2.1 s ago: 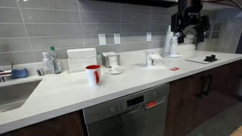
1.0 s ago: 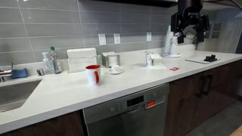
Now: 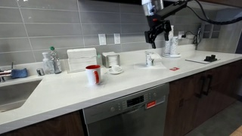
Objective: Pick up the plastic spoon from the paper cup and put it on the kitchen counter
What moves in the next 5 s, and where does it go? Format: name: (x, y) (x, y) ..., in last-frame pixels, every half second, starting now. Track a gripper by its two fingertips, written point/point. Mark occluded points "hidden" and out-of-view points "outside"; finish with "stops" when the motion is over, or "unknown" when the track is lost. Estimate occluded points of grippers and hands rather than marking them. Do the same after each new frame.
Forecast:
gripper: (167, 41)/(155, 48) (157, 39)/(147, 48) (152, 40)/(144, 49) (152, 40)/(143, 49) (147, 44)/(139, 52) (145, 48)/(139, 55) (144, 51)/(138, 57) (145, 50)/(139, 57) (146, 50)/(140, 57) (145, 52)/(141, 57) (146, 52)/(143, 55)

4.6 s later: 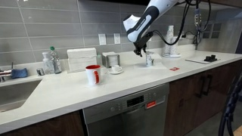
clear plastic spoon: (149, 53) (149, 53) (149, 53) (149, 53) (149, 53) (149, 53) (148, 53) (148, 52) (146, 50) (144, 51) (142, 54)
small printed white packet: (150, 53) (150, 53) (150, 53) (150, 53) (151, 55) (152, 57) (152, 65) (151, 69) stops
gripper: (145, 52)/(142, 56) (146, 52)/(144, 55) (145, 53)/(144, 55) (145, 54)/(144, 55) (144, 53)/(143, 54) (145, 53)/(144, 54) (144, 54)/(144, 54) (144, 53)/(144, 54) (143, 52)/(143, 52) (137, 50)/(137, 50) (134, 53)/(134, 54)

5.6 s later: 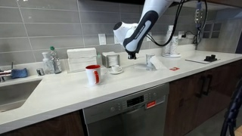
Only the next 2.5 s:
clear plastic spoon: (140, 57) (141, 62) (141, 62) (141, 63) stops
gripper: (135, 58)/(135, 59) (136, 64)/(136, 64) (136, 63)/(136, 63) (137, 64)/(136, 64) (137, 61)/(136, 64) (138, 57)/(134, 63)

